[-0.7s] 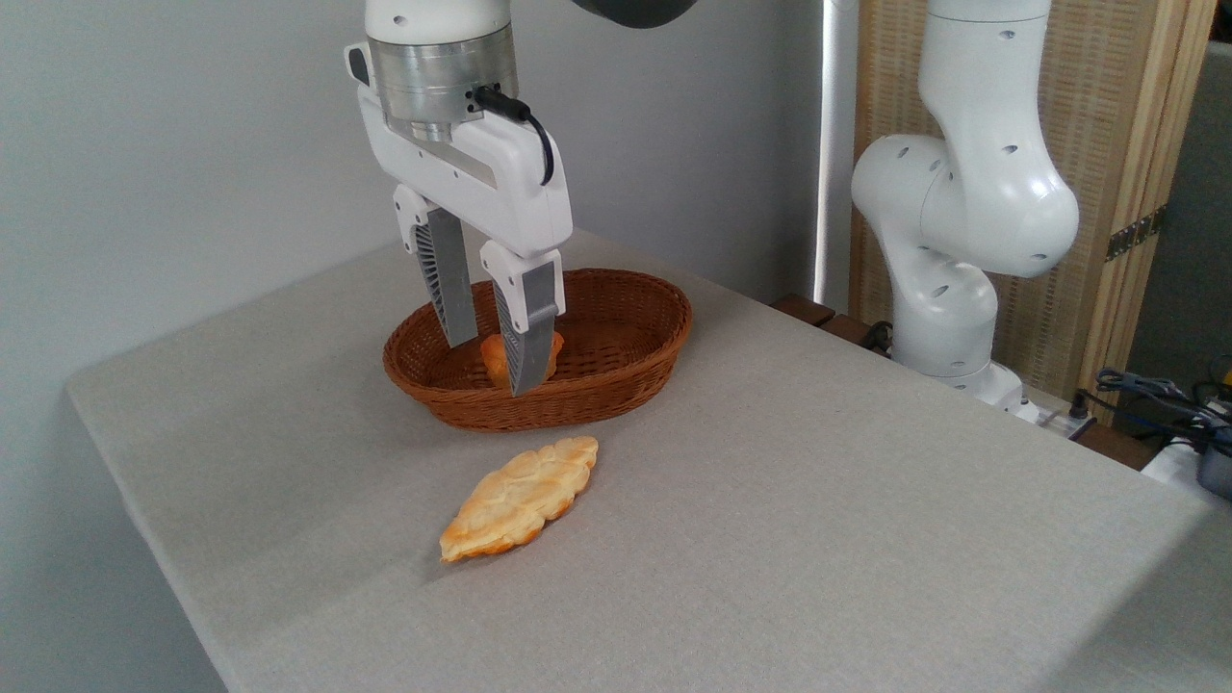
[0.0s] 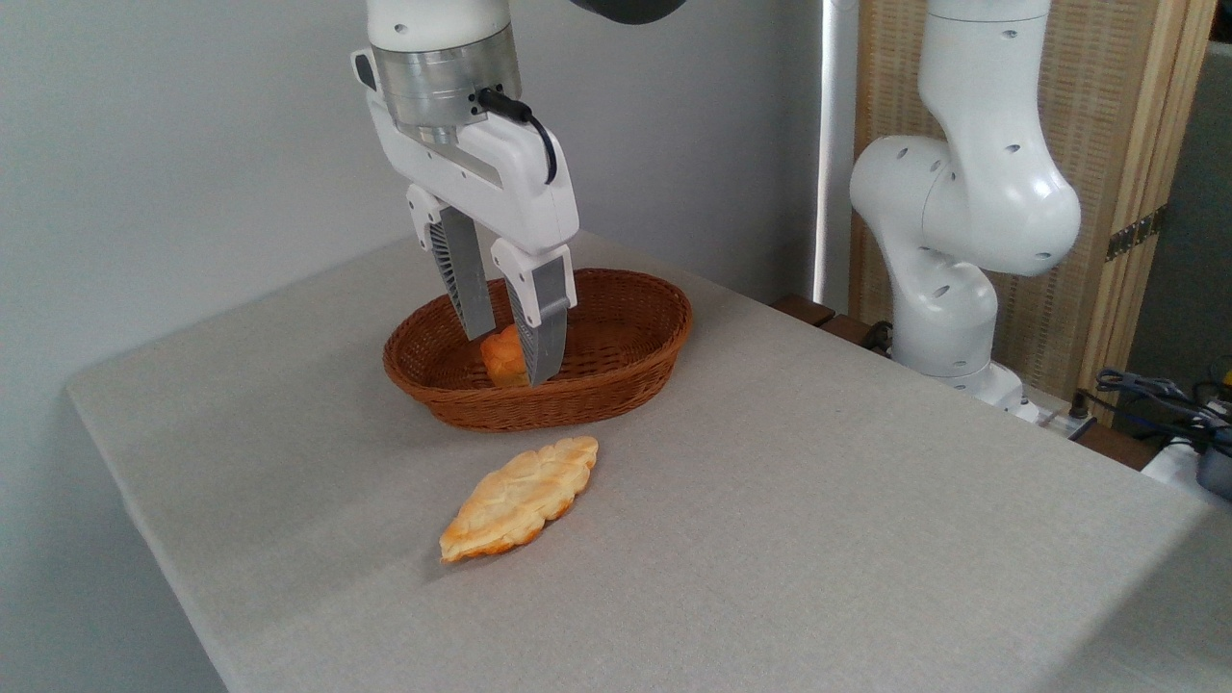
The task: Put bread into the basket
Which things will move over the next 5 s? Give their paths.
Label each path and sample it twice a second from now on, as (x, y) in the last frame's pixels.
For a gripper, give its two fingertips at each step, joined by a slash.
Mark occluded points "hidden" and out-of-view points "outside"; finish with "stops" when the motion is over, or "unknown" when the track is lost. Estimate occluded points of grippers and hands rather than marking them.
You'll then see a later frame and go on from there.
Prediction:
leaf-shaped golden pastry: (518, 499) (518, 499) (518, 499) (518, 499) (518, 499) (518, 499) (517, 499) (516, 499) (516, 499) (508, 454) (501, 409)
robot gripper: (481, 337)/(541, 381) (480, 331)/(540, 377) (479, 329)/(539, 375) (479, 359)/(539, 407) (493, 414)/(553, 465) (494, 462)/(553, 515) (486, 479)/(544, 531) (481, 479)/(539, 531) (483, 483)/(533, 529) (480, 440)/(523, 479) (476, 397)/(513, 429)

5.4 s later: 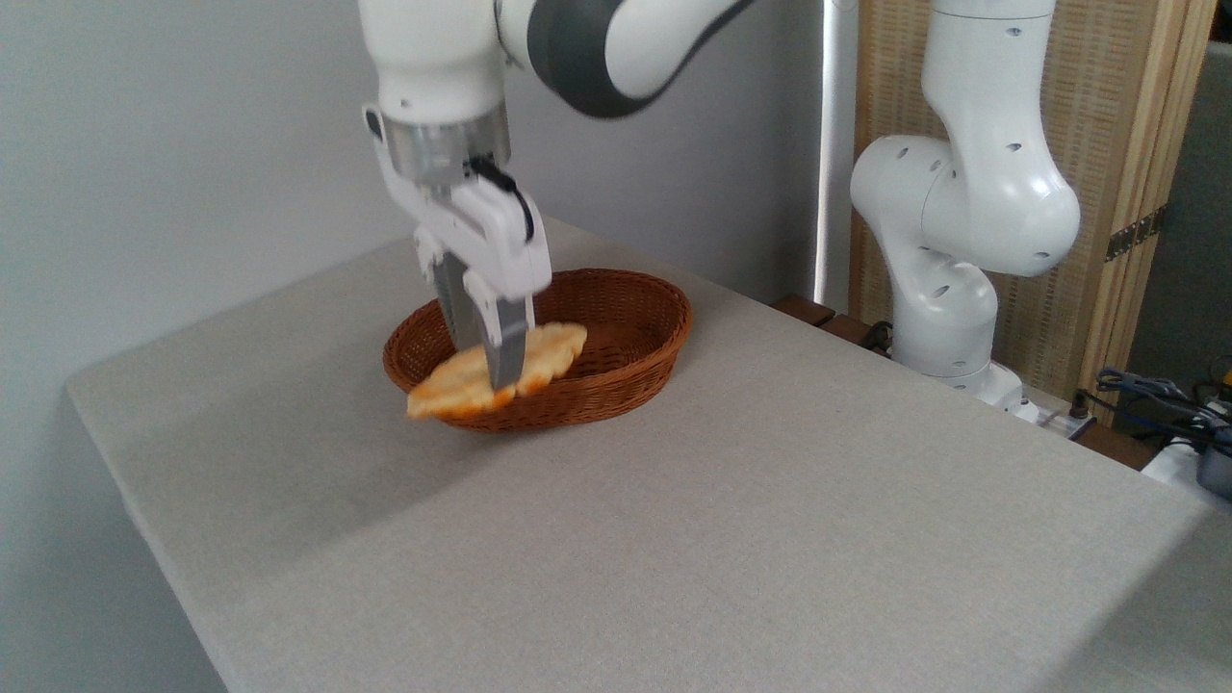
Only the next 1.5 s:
leaf-shaped golden pastry: (495, 373) (562, 293) (570, 320) (570, 320)
robot gripper: (474, 362)/(504, 389) (545, 298)/(562, 312) (537, 304)/(554, 323) (499, 287)/(531, 322)

